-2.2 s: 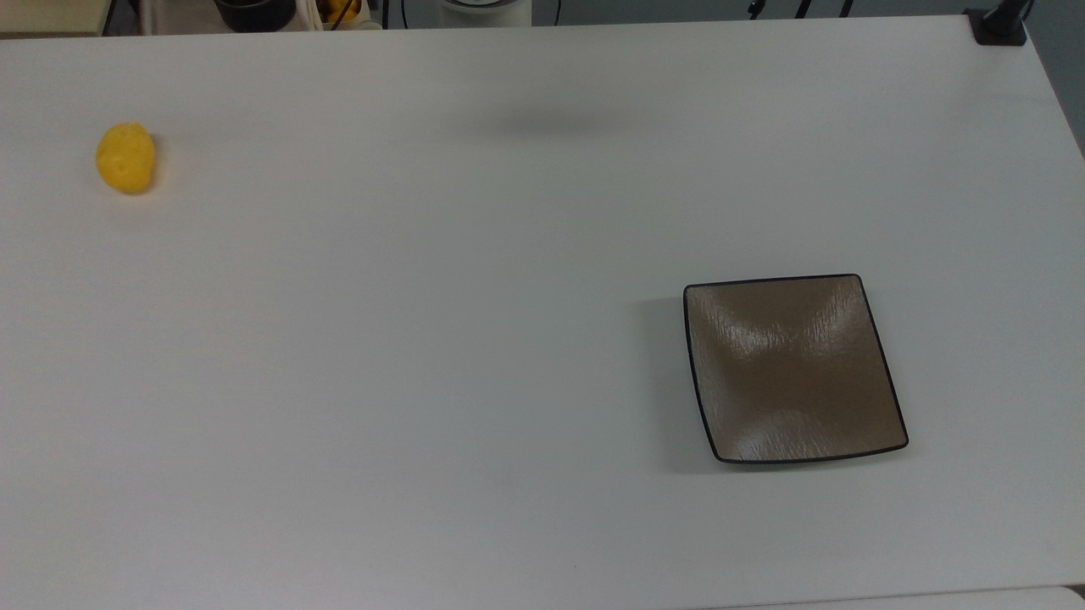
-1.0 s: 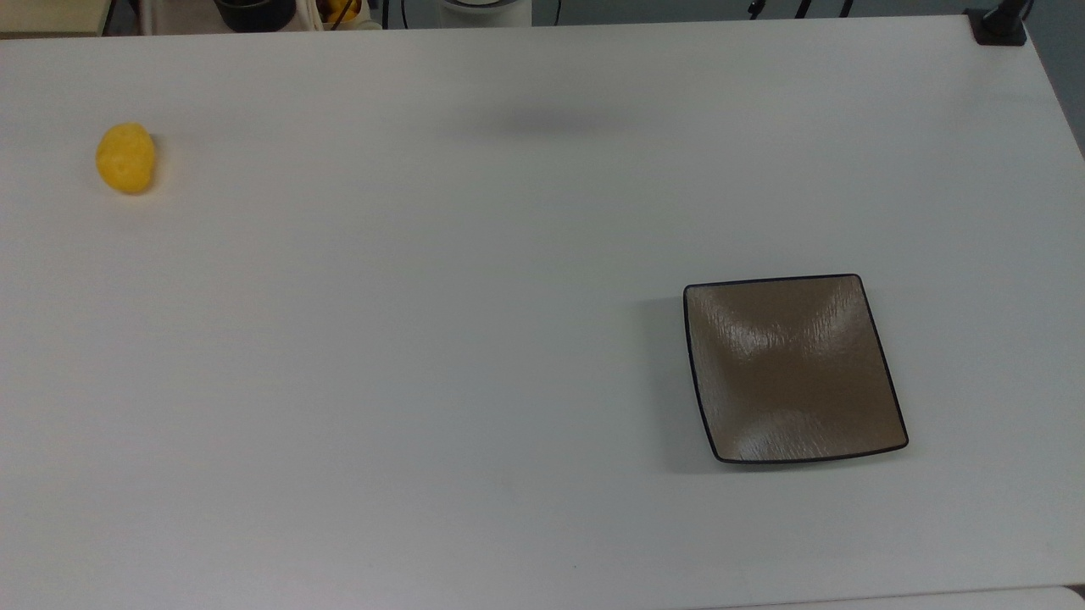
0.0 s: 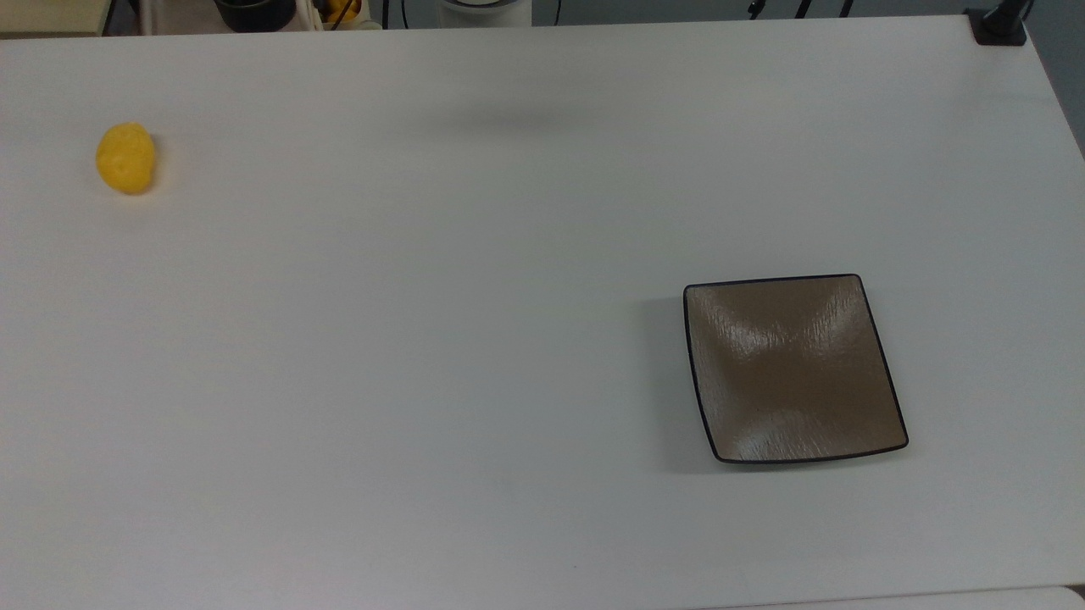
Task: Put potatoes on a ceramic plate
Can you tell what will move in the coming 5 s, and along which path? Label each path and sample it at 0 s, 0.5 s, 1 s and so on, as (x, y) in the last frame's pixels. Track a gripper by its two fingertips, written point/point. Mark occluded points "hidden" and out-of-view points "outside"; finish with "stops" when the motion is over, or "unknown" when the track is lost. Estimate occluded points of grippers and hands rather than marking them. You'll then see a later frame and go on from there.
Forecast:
yellow potato: (125, 158) (125, 158) (125, 158) (125, 158) (125, 158) (125, 158) (125, 158) (125, 158) (125, 157) (124, 149) (161, 90)
gripper: outside outside outside (92, 12)/(181, 9) (85, 66)/(169, 60) (86, 114)/(166, 111) (83, 142)/(160, 139) (80, 154)/(155, 152) (102, 163)/(152, 160) (101, 151)/(151, 148) (129, 99)/(185, 93)

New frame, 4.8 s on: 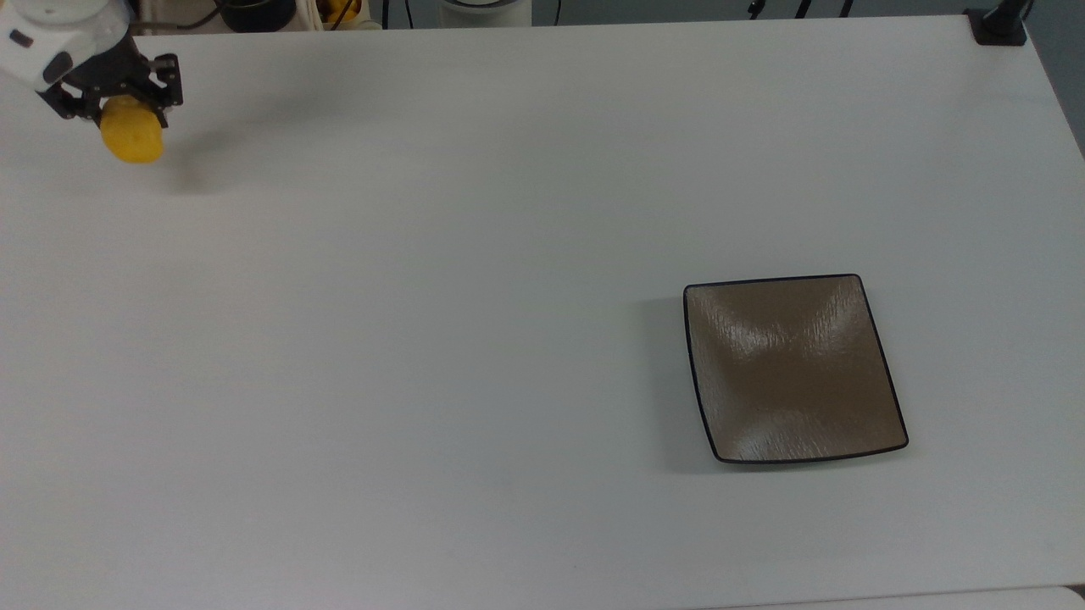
yellow potato: (131, 129) (193, 49) (314, 30) (471, 111) (623, 203) (723, 285) (762, 332) (776, 363) (775, 373) stops
gripper: (108, 126)/(161, 121) (170, 50)/(228, 41) (290, 17)/(350, 9) (441, 80)/(502, 76) (608, 216)/(669, 216) (696, 300)/(755, 294) (739, 353)/(793, 345) (740, 368)/(807, 356) (749, 339)/(833, 323) (630, 172)/(725, 169) outside

